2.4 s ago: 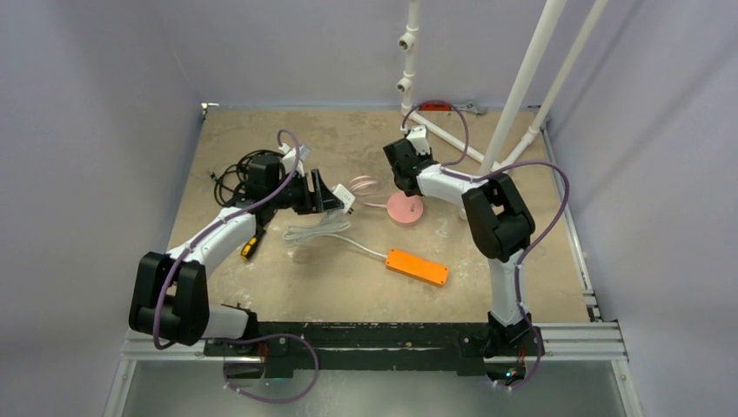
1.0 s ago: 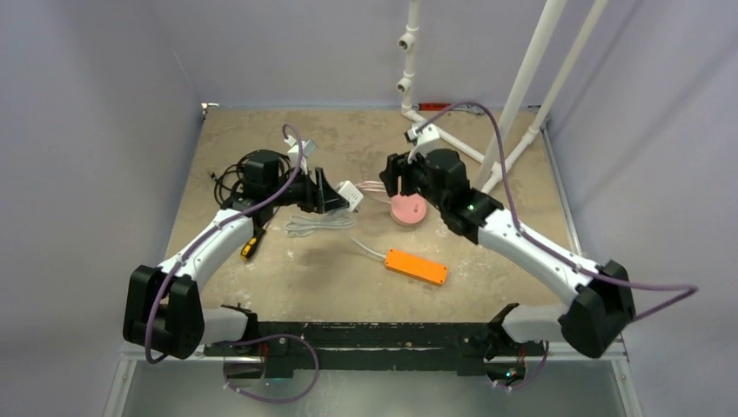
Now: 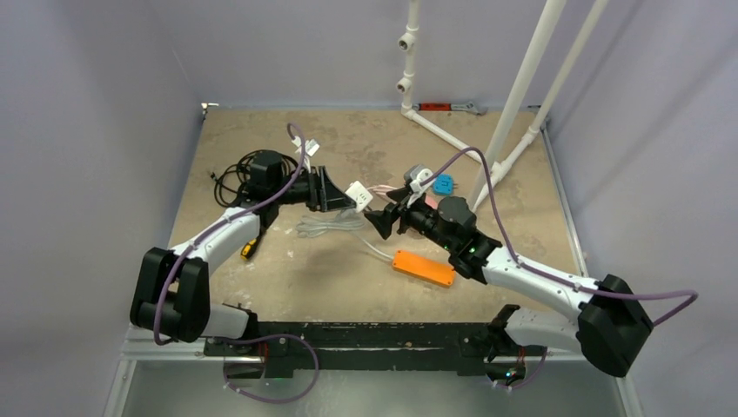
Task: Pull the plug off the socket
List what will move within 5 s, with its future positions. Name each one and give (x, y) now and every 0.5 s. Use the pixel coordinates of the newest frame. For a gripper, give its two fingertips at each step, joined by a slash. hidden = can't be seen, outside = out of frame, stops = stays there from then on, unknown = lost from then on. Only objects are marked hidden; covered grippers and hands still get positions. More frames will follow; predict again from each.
orange power strip: (423, 268) (428, 269) (433, 270) (437, 270) (445, 274) stops
round pink socket: (422, 215) hidden hidden hidden (459, 233) (460, 234) (460, 234) (460, 235) stops
white cube socket: (359, 195) (361, 198) (363, 202) (363, 205) (366, 216) (364, 208) (364, 208) (366, 207) (368, 206) (370, 206) hidden
bundled white cable: (329, 227) (332, 230) (336, 234) (338, 236) (346, 241) (347, 236) (347, 236) (348, 235) stops
robot's left gripper: (348, 201)/(356, 203) (353, 210)/(361, 210) (353, 210)/(361, 210) (353, 214)/(361, 214) (361, 226)/(370, 224) (338, 213)/(360, 218) (340, 214)/(357, 218) (347, 216)/(359, 218) (355, 218)/(359, 219) (359, 218)/(363, 220) (361, 217)/(364, 221)
robot's right gripper: (365, 212)/(386, 193) (357, 216)/(377, 200) (356, 215)/(375, 200) (359, 217)/(375, 205) (370, 225)/(388, 214) (370, 209)/(395, 198) (367, 206)/(393, 196) (370, 207)/(395, 198) (369, 206)/(394, 198) (383, 195)/(409, 190) (373, 203)/(395, 196)

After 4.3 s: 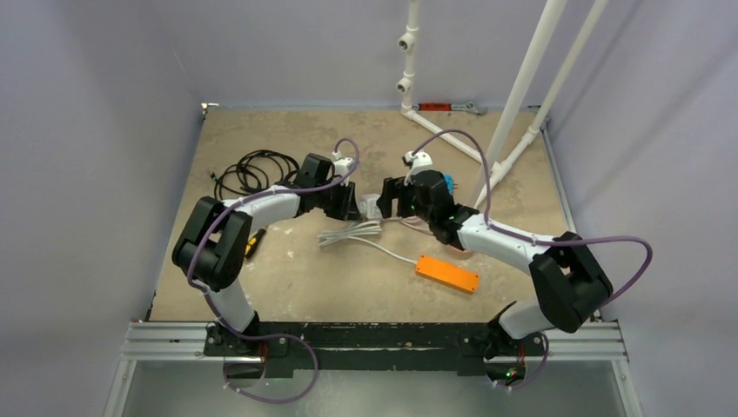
orange power strip: (446, 274) (443, 274) (441, 274) (440, 274) (439, 274) (434, 273) (409, 270) (414, 272) (418, 274) (427, 277) (443, 281)
round pink socket: (459, 240) (457, 240) (456, 240) (450, 238) (445, 239) (445, 241) (431, 242) (433, 245) (435, 246) (438, 247) hidden
bundled white cable: (349, 233) (352, 234) (355, 236) (357, 240) (357, 241) (354, 239) (346, 235) (348, 243) (350, 247) (352, 249) hidden
robot's left gripper: (358, 217)/(362, 219) (361, 217)/(364, 220) (361, 221)/(365, 225) (358, 226)/(361, 230) (358, 226)/(361, 231) (353, 220)/(357, 225) (351, 213)/(355, 218) (358, 223)/(362, 228) (361, 227)/(364, 232) (363, 230)/(366, 235) (373, 223)/(385, 243)
robot's right gripper: (378, 201)/(404, 195) (376, 200)/(400, 194) (370, 206)/(390, 201) (364, 214)/(381, 210) (367, 213)/(372, 211) (369, 202)/(385, 199) (367, 199)/(385, 200) (366, 210)/(384, 215) (362, 216)/(376, 222) (367, 217)/(382, 222) (371, 224)/(390, 227)

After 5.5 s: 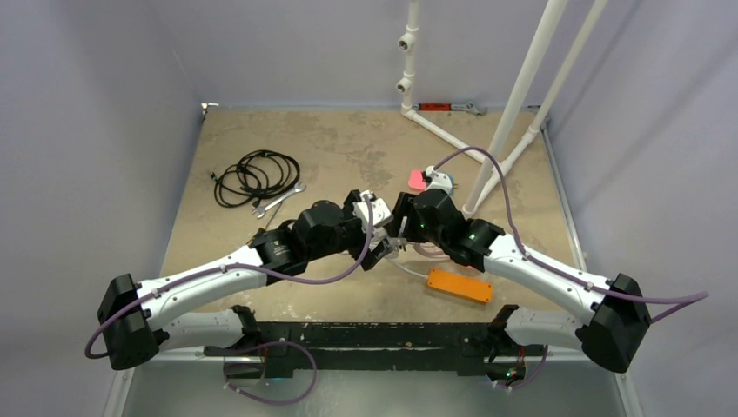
robot's left gripper: (374, 216)/(392, 248) (371, 217)/(389, 246) (370, 224)/(384, 247) (369, 221)/(385, 249) (371, 221)/(385, 254) (370, 229)/(381, 259) (378, 244)/(383, 260) (380, 249)/(382, 256) (381, 251)/(384, 257) stops
robot's right gripper: (385, 222)/(408, 225) (383, 224)/(406, 226) (384, 225)/(406, 227) (387, 226)/(407, 227) (386, 232)/(405, 230) (387, 232)/(404, 230) (386, 234)/(403, 232) (388, 232)/(406, 230) (388, 230)/(413, 228) (385, 237)/(411, 236) (381, 241)/(407, 241)

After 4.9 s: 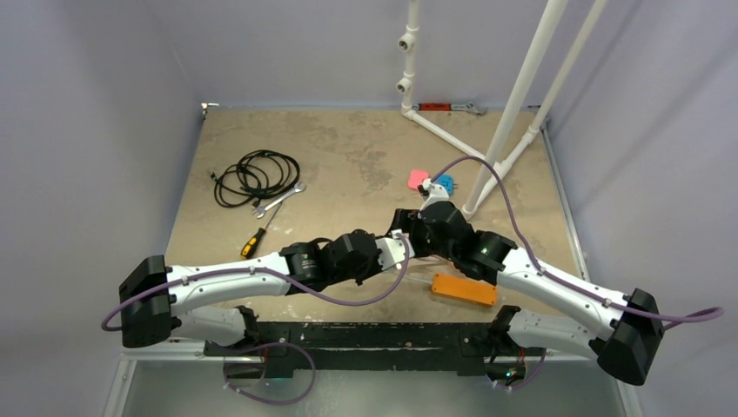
bundled white cable: hidden hidden (362, 268) (369, 268) (368, 266) (369, 263) (371, 263) (370, 258) (370, 258) stops
robot's left gripper: (377, 256)/(380, 262) (377, 259)/(379, 266) (380, 254)/(382, 260) (380, 257)/(382, 264) (379, 254)/(382, 261) (386, 250)/(388, 256) (380, 250)/(383, 257) (387, 242)/(390, 249) (388, 242)/(391, 248) (381, 243)/(384, 249) (385, 237)/(388, 244)
robot's right gripper: (380, 241)/(406, 240) (378, 244)/(398, 242) (382, 241)/(400, 234) (383, 243)/(403, 240) (384, 239)/(403, 236) (388, 235)/(406, 230) (387, 234)/(406, 234) (392, 227)/(411, 223) (392, 226)/(411, 221) (390, 227)/(410, 227) (391, 224)/(410, 219)

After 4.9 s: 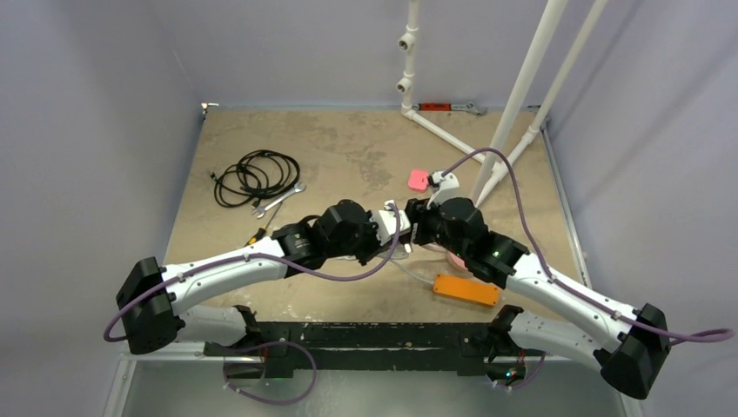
orange power strip: (466, 289) (466, 289) (465, 289) (465, 289) (465, 289) (466, 289) (468, 290) (470, 291) (471, 291) (454, 282) (399, 251)
bundled white cable: (374, 253) (373, 254) (372, 255) (371, 252) (371, 253) (373, 253) (374, 250) (371, 254) (370, 260) (358, 239) (316, 194)
robot's left gripper: (384, 237)/(387, 244) (384, 239)/(387, 245) (377, 244)/(380, 250) (385, 236)/(388, 242) (379, 240)/(383, 246) (376, 239)/(379, 245) (383, 234)/(387, 240) (378, 243)/(381, 249) (380, 249)/(383, 255) (364, 228)/(368, 233) (316, 183)/(322, 185)
robot's right gripper: (391, 223)/(409, 219) (392, 223)/(411, 221) (387, 228)/(406, 228) (393, 223)/(411, 219) (391, 224)/(410, 223) (389, 225)/(407, 224) (395, 223)/(412, 218) (391, 224)/(410, 224) (403, 228)/(423, 228) (412, 220)/(432, 220) (440, 203)/(462, 206)

